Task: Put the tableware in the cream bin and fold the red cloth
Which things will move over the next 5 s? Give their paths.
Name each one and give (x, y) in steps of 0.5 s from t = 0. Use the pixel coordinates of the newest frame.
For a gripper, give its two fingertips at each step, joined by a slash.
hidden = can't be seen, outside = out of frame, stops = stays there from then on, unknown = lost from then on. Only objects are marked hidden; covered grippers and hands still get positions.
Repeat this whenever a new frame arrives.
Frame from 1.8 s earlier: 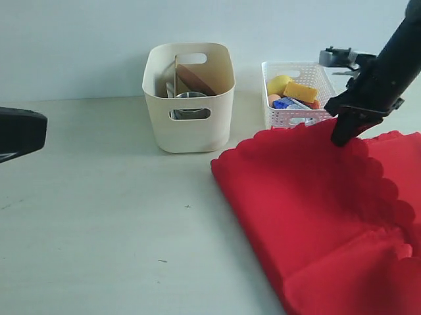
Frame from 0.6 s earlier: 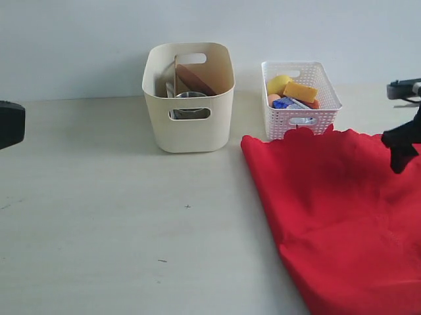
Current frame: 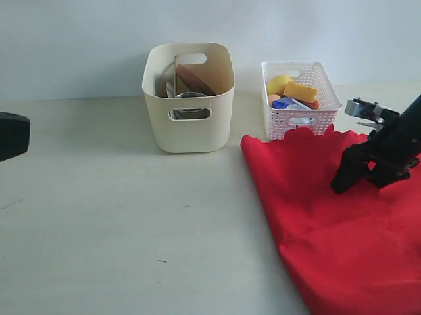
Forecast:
red scalloped cloth: (346, 214) (348, 212) (366, 196) (381, 181) (387, 183) (389, 179) stops
robot's left gripper: outside/(58, 136) outside/(57, 136) outside/(57, 136) outside/(57, 136) outside/(57, 136) outside/(58, 136) outside/(58, 136) outside outside outside outside
robot's right gripper: (333, 189)/(362, 190) (318, 200)/(319, 201) (355, 125)/(356, 125) outside outside outside outside outside outside outside outside

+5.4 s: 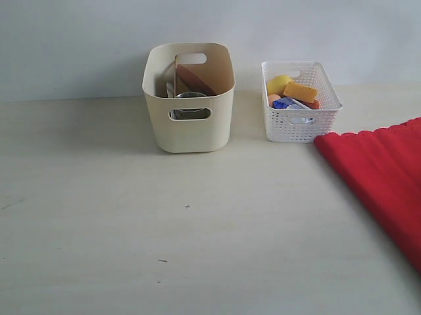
red scalloped cloth: (387, 176) (393, 153) (392, 136) (390, 124) stops

